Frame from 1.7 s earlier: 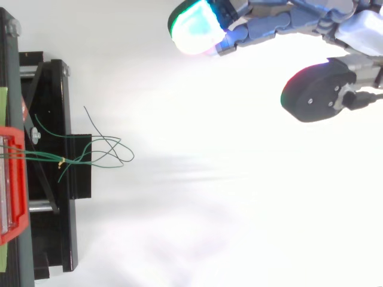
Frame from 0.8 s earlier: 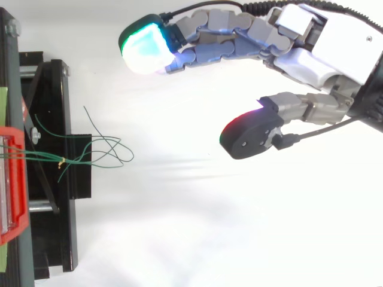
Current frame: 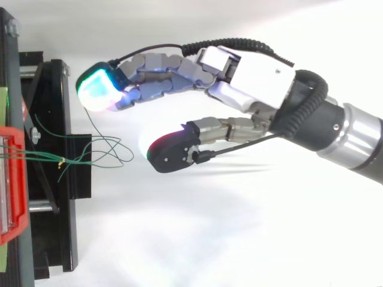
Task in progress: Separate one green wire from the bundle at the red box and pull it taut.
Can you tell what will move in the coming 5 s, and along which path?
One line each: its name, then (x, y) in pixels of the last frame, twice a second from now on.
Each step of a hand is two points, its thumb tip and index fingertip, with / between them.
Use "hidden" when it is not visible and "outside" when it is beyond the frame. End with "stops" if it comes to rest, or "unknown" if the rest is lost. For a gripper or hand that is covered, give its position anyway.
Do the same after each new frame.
green wire: (75, 157) (74, 162) (72, 167) (73, 171) (74, 179) (76, 189) (76, 200) (77, 207) (79, 211) (82, 207) (83, 201)
green wire: (75, 160) (72, 166) (70, 173) (69, 177) (70, 183) (71, 193) (71, 204) (72, 211) (73, 215) (76, 208) (77, 201)
green wire: (73, 159) (71, 165) (70, 171) (70, 176) (71, 183) (72, 193) (71, 205) (72, 213) (73, 218) (74, 211) (76, 203)
robot hand: (145, 151)/(92, 103) (127, 173)/(78, 129) (109, 195)/(65, 155) (91, 210)/(54, 173) (87, 218)/(59, 187) (89, 232)/(65, 200) (80, 250)/(55, 215) (77, 254)/(56, 227) (75, 251)/(60, 235) (73, 235)/(62, 229) (72, 224)/(63, 224)

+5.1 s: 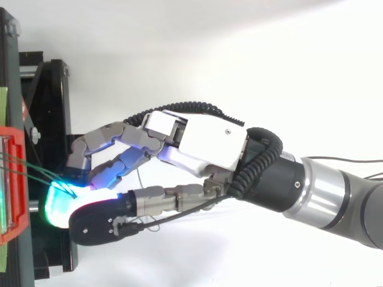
green wire: (84, 199) (84, 196) (85, 190) (89, 178) (92, 166) (93, 164) (95, 159) (97, 152) (98, 147) (100, 142) (99, 135)
green wire: (78, 199) (78, 196) (79, 190) (81, 176) (84, 164) (85, 164) (85, 159) (86, 154) (86, 151) (87, 149) (81, 163)
green wire: (77, 200) (77, 198) (78, 193) (80, 182) (82, 172) (83, 182) (81, 192) (77, 193) (72, 192) (68, 191) (67, 189)
robot hand: (71, 221)/(63, 222) (70, 224)/(61, 219) (70, 220)/(62, 214) (76, 205)/(71, 202) (81, 190)/(79, 189) (85, 200)/(79, 188) (85, 191)/(81, 185) (84, 176)/(82, 179) (84, 173)/(83, 171) (85, 169)/(84, 164) (85, 148)/(83, 158)

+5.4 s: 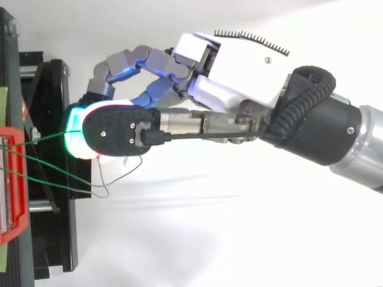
green wire: (99, 129) (100, 131) (103, 133) (105, 135) (105, 137) (104, 142) (105, 143) (105, 144) (105, 146) (106, 149) (107, 152)
green wire: (75, 177) (73, 176) (71, 175) (70, 176) (70, 176) (67, 175) stops
robot hand: (84, 128)/(81, 153) (83, 138)/(83, 153) (84, 146)/(87, 153) (89, 148)/(93, 154) (91, 148)/(93, 154) (91, 155)/(90, 158) (93, 157)/(92, 158) (93, 158)/(94, 160) (94, 160)/(95, 161) (96, 163)/(96, 162) (98, 168)/(99, 162)

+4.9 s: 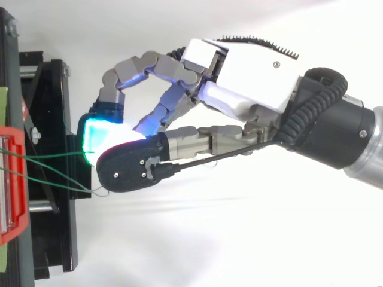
robot hand: (99, 168)/(98, 162) (98, 170)/(101, 163) (99, 164)/(101, 160) (102, 164)/(102, 164) (117, 162)/(117, 164) stops

